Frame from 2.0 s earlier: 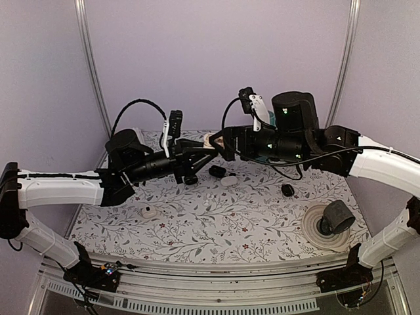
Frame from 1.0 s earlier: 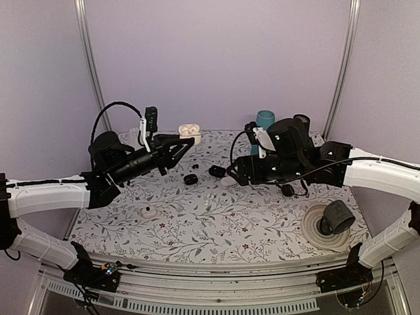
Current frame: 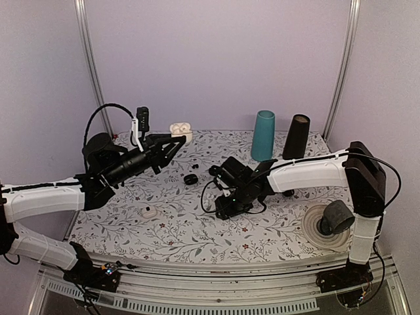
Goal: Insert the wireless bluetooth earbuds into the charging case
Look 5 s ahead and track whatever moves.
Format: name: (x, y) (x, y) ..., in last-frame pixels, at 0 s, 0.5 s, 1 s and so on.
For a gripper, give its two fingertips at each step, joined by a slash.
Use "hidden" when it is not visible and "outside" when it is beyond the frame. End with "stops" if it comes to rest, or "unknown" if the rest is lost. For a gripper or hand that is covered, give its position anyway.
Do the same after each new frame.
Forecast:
cream charging case: (181, 133) (180, 134) (180, 134) (180, 134) (180, 134) (179, 134) (181, 138) (190, 152) (206, 163) (213, 159) (217, 152)
robot's left gripper: (180, 136)/(183, 139) (179, 137)/(182, 139) (179, 137)/(182, 139) (179, 137)/(182, 139) (179, 137)/(182, 139) (178, 137)/(181, 139) (179, 137)/(181, 139) (189, 156)/(192, 159) (205, 167)/(208, 170) (217, 166)/(219, 169) (219, 151)/(220, 154)
robot's right gripper: (218, 214)/(230, 211) (220, 218)/(229, 215) (221, 219)/(228, 216) (221, 220)/(228, 217) (221, 220)/(227, 216) (222, 219)/(225, 217) (228, 216)/(231, 215) (231, 190)/(234, 190) (234, 156)/(238, 156) (237, 133)/(241, 134) (234, 133)/(237, 134)

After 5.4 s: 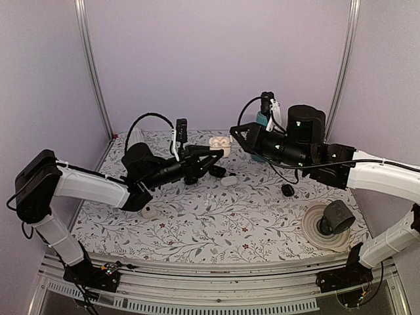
cream charging case: (220, 146) (220, 146) (220, 145) (220, 145) (221, 143) (221, 139) (221, 138) (220, 137) (220, 135) (218, 136) (213, 141)
cream earbud: (231, 138) (229, 140) (228, 140) (228, 140) (227, 138) (227, 136) (225, 135) (224, 134) (225, 132) (224, 133) (219, 138)
robot's left gripper: (220, 150)/(221, 153) (221, 149)/(222, 152) (220, 148)/(222, 151) (220, 148)/(222, 151) (221, 146)/(222, 149) (220, 143)/(223, 146) (220, 141)/(223, 144) (220, 140)/(223, 143) (220, 140)/(223, 143) (215, 135)/(216, 139) (211, 143)/(208, 148)
robot's right gripper: (232, 130)/(235, 131) (230, 131)/(233, 132) (230, 132)/(232, 133) (229, 132)/(232, 133) (228, 132)/(230, 132) (229, 132)/(232, 132) (227, 133)/(231, 133) (222, 140)/(230, 142) (225, 141)/(236, 142) (243, 139)/(250, 137) (240, 145)/(241, 135)

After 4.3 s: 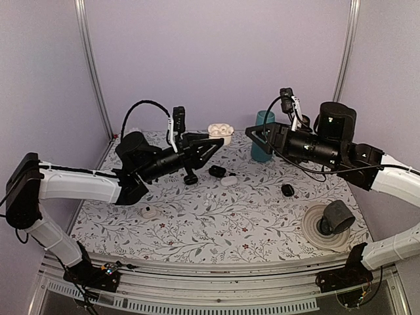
cream charging case: (220, 135) (215, 139) (213, 145) (214, 146) (215, 145) (216, 143) (216, 143) (216, 141) stops
cream earbud: (226, 131) (221, 136) (219, 141) (221, 143) (221, 141) (222, 140) (222, 140) (222, 137) stops
robot's left gripper: (219, 137)/(221, 141) (213, 140)/(211, 144) (212, 149)/(209, 154) (213, 149)/(210, 154) (215, 148)/(211, 152) (216, 147)/(212, 152) (216, 147)/(213, 151) (215, 143)/(212, 148) stops
robot's right gripper: (246, 132)/(255, 132) (240, 143)/(244, 135) (235, 151)/(234, 138) (232, 149)/(230, 135) (229, 149)/(227, 135) (227, 145)/(226, 132) (228, 145)/(227, 130) (234, 147)/(233, 133) (231, 146)/(232, 135) (229, 145)/(230, 139) (228, 142)/(229, 138)

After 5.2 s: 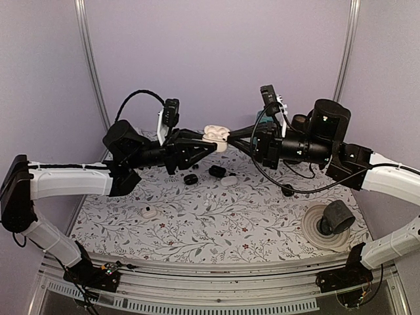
cream charging case: (216, 138) (215, 133) (214, 133) (214, 135) (216, 139) (219, 141) (218, 142) (219, 144) (219, 144) (221, 143) (229, 161)
robot's left gripper: (216, 141)/(214, 146) (215, 137)/(215, 141) (215, 139)/(217, 143) (212, 137)/(214, 142) (217, 144)/(217, 149) (219, 145)/(219, 149) (217, 144)/(217, 147) (218, 145)/(218, 148) (219, 144)/(218, 147) (218, 138)/(218, 147) (204, 131)/(212, 141)
robot's right gripper: (227, 140)/(228, 138) (225, 133)/(226, 132) (223, 133)/(225, 133) (226, 135)/(233, 132) (226, 137)/(230, 132) (228, 146)/(227, 137) (227, 142)/(232, 135) (224, 145)/(227, 141) (221, 146)/(223, 144) (222, 146)/(224, 144) (232, 157)/(235, 156)

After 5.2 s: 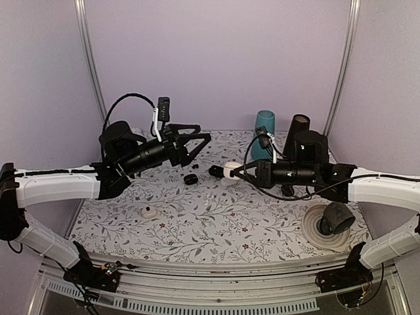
cream charging case: (233, 171) (237, 225) (232, 230) stops
robot's left gripper: (199, 128)/(209, 136) (196, 130)/(207, 137) (195, 132)/(206, 139) (194, 133)/(206, 140) (190, 139)/(204, 144) (200, 161)/(215, 164) (206, 170)/(221, 175) (219, 175)/(231, 179) (221, 177)/(234, 182) (222, 181)/(233, 188) (222, 186)/(228, 190)
robot's right gripper: (235, 171)/(238, 171) (238, 224)/(242, 224) (234, 227)/(239, 228) (231, 217)/(241, 218) (234, 198)/(253, 200) (249, 171)/(270, 175) (254, 169)/(274, 174) (257, 169)/(278, 174) (258, 172)/(279, 177) stops

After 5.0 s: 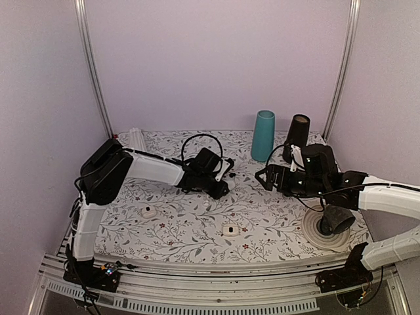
white charging case: (228, 184) (230, 178) (237, 177) (239, 176) (237, 175) (236, 175) (238, 177) (235, 172) (232, 163) (231, 153) (232, 144)
robot's left gripper: (221, 187)/(227, 191) (224, 179)/(229, 185) (232, 177)/(238, 185) (234, 176)/(240, 184) (235, 176)/(240, 185) (230, 170)/(235, 186) (232, 181)/(228, 190) (223, 174)/(222, 180) (222, 161)/(220, 167) (221, 154)/(220, 159) (224, 149)/(222, 153)
robot's right gripper: (256, 175)/(277, 179) (247, 180)/(266, 185) (243, 173)/(254, 179) (243, 174)/(251, 179) (243, 173)/(246, 174) (239, 169)/(241, 169) (240, 175)/(241, 172) (240, 172)/(241, 169) (236, 157)/(237, 154) (235, 151)/(236, 150) (235, 143)/(236, 142)

